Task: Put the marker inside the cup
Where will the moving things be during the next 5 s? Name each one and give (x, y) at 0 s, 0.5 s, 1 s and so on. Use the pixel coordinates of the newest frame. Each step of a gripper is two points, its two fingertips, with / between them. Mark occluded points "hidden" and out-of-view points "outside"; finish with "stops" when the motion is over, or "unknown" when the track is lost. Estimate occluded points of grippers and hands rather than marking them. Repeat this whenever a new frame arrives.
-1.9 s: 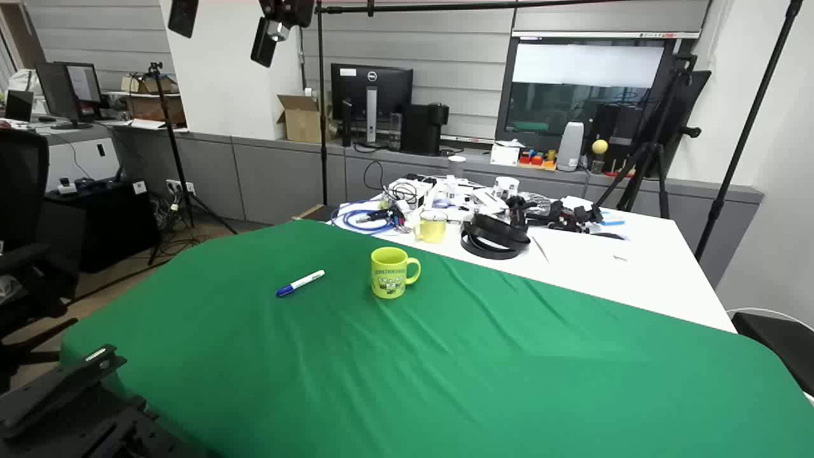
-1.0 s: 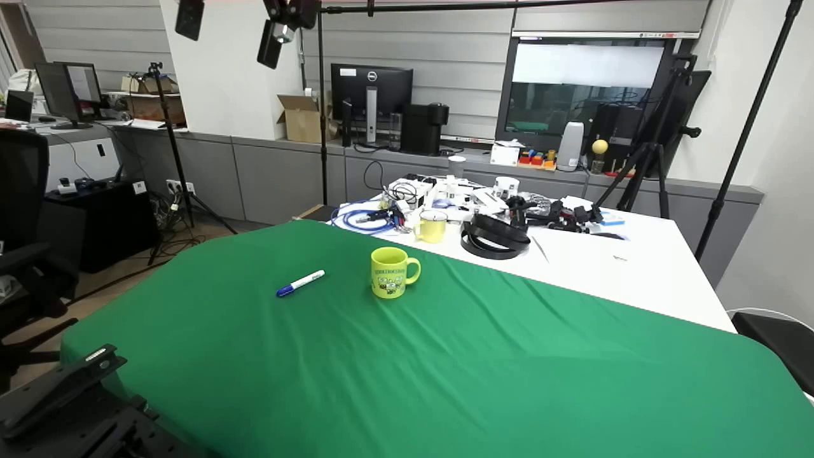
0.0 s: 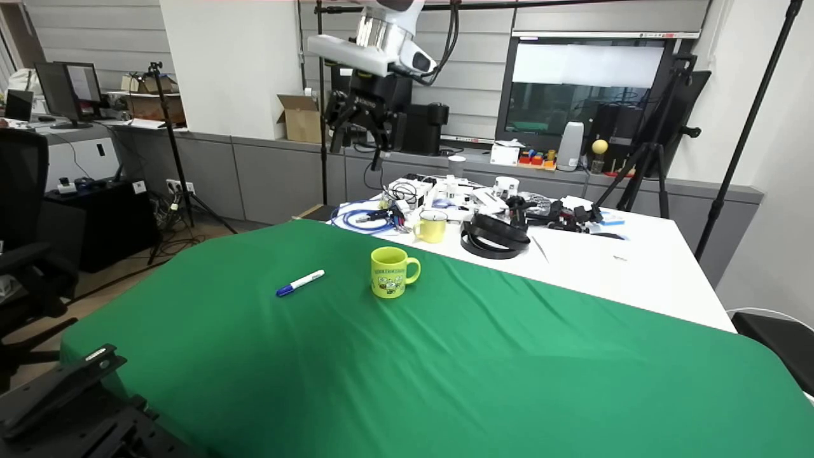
gripper: (374, 170)/(337, 153) (370, 175)/(335, 160) (370, 175)/(335, 160) (344, 195)/(312, 180) (318, 217)/(289, 206) (328, 234)/(300, 225) (328, 233)/(300, 224) (329, 242)/(301, 233) (329, 257)/(302, 248) (328, 272)/(301, 262) (320, 280)/(305, 274)

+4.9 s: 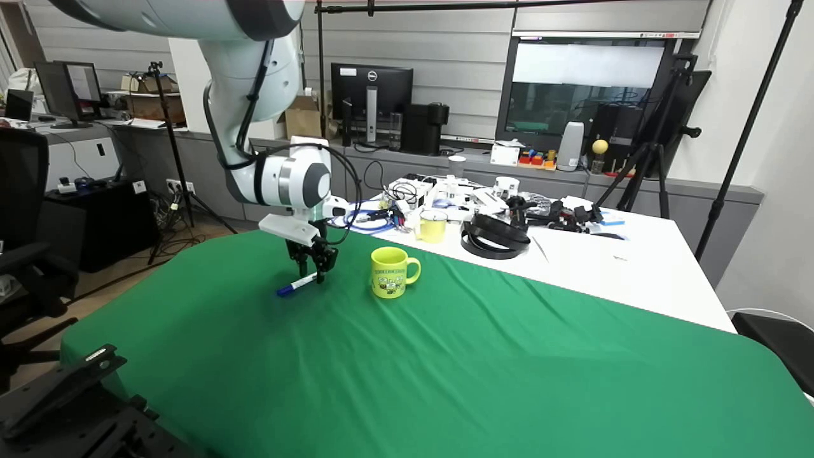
white marker with blue cap: (300, 284) (303, 284) (319, 269) (341, 247) (364, 225) (365, 220) (362, 219) (361, 218) (367, 204) (376, 199) (381, 204)
gripper: (321, 279)/(304, 273) (314, 280)/(309, 278) (323, 260)/(318, 258) (352, 225)/(347, 222) (377, 223)/(374, 219) (378, 230)/(378, 224) (374, 229)/(374, 223) (372, 231)/(372, 224) (373, 209)/(374, 203) (381, 210)/(383, 204) (384, 213)/(386, 208)

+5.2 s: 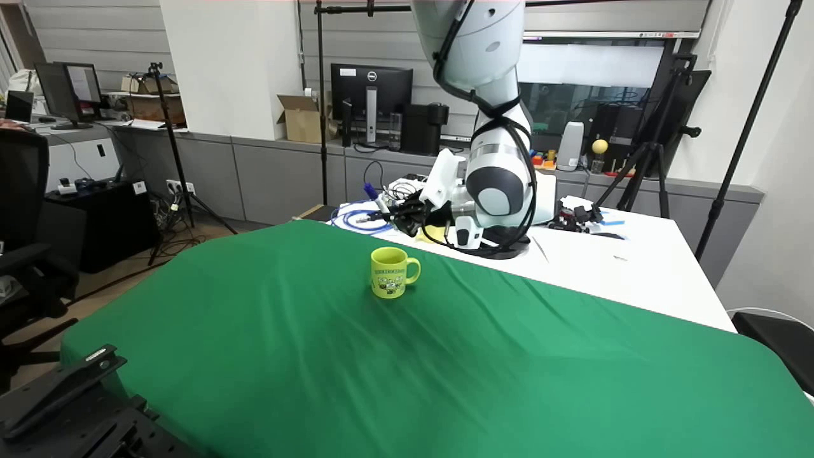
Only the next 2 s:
white marker with blue cap: (382, 206) (381, 215) (380, 221) (387, 236) (388, 238)
gripper: (384, 218)/(387, 213) (380, 227)/(383, 223) (381, 233)/(384, 229) (388, 246)/(391, 242) (386, 245)/(392, 238)

